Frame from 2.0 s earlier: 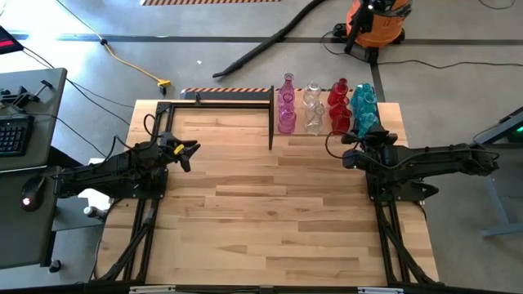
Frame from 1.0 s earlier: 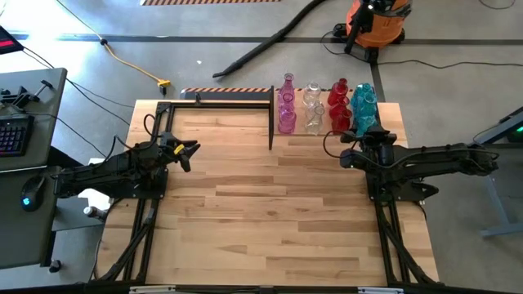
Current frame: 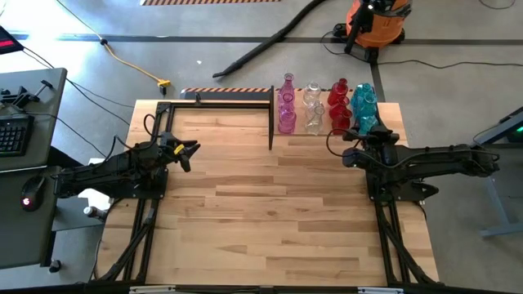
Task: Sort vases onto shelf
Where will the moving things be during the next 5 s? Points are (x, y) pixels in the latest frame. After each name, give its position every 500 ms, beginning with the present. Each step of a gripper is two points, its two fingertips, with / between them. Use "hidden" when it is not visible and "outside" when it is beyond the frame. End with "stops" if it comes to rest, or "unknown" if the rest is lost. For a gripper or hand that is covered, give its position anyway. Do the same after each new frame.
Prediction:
robot's right gripper: (358, 115)/(377, 117) (359, 114)/(377, 117) (357, 114)/(376, 116) (356, 114)/(378, 116) (357, 113)/(379, 116) (358, 112)/(380, 115) (360, 111)/(382, 114) (360, 110)/(382, 114) (362, 108)/(385, 111) (365, 105)/(388, 107) (369, 100)/(391, 101)

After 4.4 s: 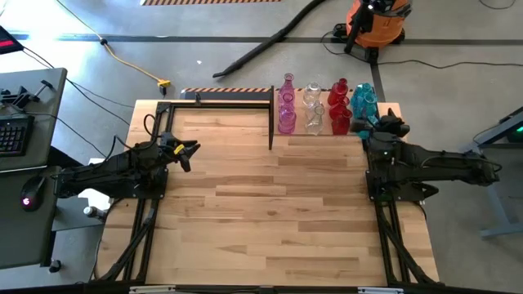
robot's right gripper: (365, 105)/(388, 108) (368, 101)/(391, 102) (370, 99)/(391, 99) (368, 102)/(383, 101) (368, 109)/(377, 107) (368, 117)/(371, 116) (367, 119)/(367, 119) (374, 111)/(374, 111) (397, 91)/(397, 91) (410, 73)/(410, 73) (401, 80)/(401, 80)

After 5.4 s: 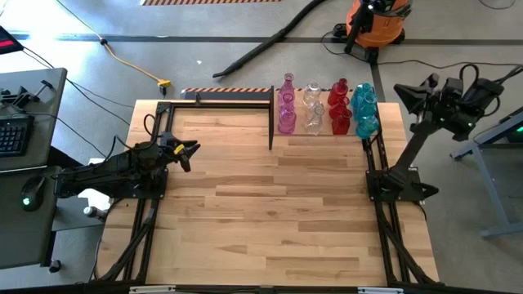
robot's right gripper: (394, 87)/(394, 87) (393, 91)/(393, 91) (404, 117)/(404, 117) (401, 147)/(401, 147) (349, 127)/(349, 127) (345, 111)/(345, 111) (350, 128)/(350, 128) (359, 140)/(359, 140) (367, 142)/(367, 142) (368, 140)/(368, 140) (367, 138)/(367, 138)

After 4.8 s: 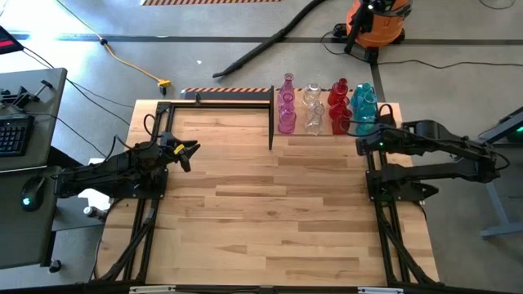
robot's right gripper: (367, 139)/(367, 139) (367, 136)/(367, 136) (366, 133)/(366, 133) (363, 129)/(363, 129) (359, 128)/(359, 128) (353, 127)/(353, 127) (350, 131)/(350, 131) (342, 127)/(342, 127) (358, 135)/(358, 135) (358, 145)/(358, 145) (337, 155)/(337, 155)

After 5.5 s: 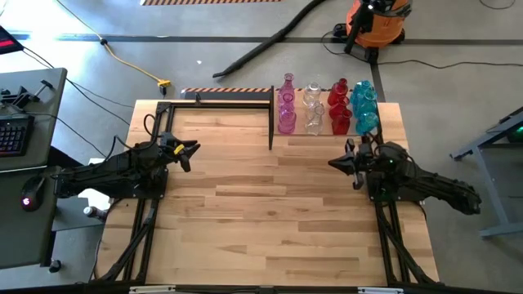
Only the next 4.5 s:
robot's left gripper: (198, 142)/(200, 145) (198, 142)/(200, 145) (198, 142)/(200, 145) (197, 141)/(199, 144) (199, 144)/(201, 149) (201, 152)/(202, 157) stops

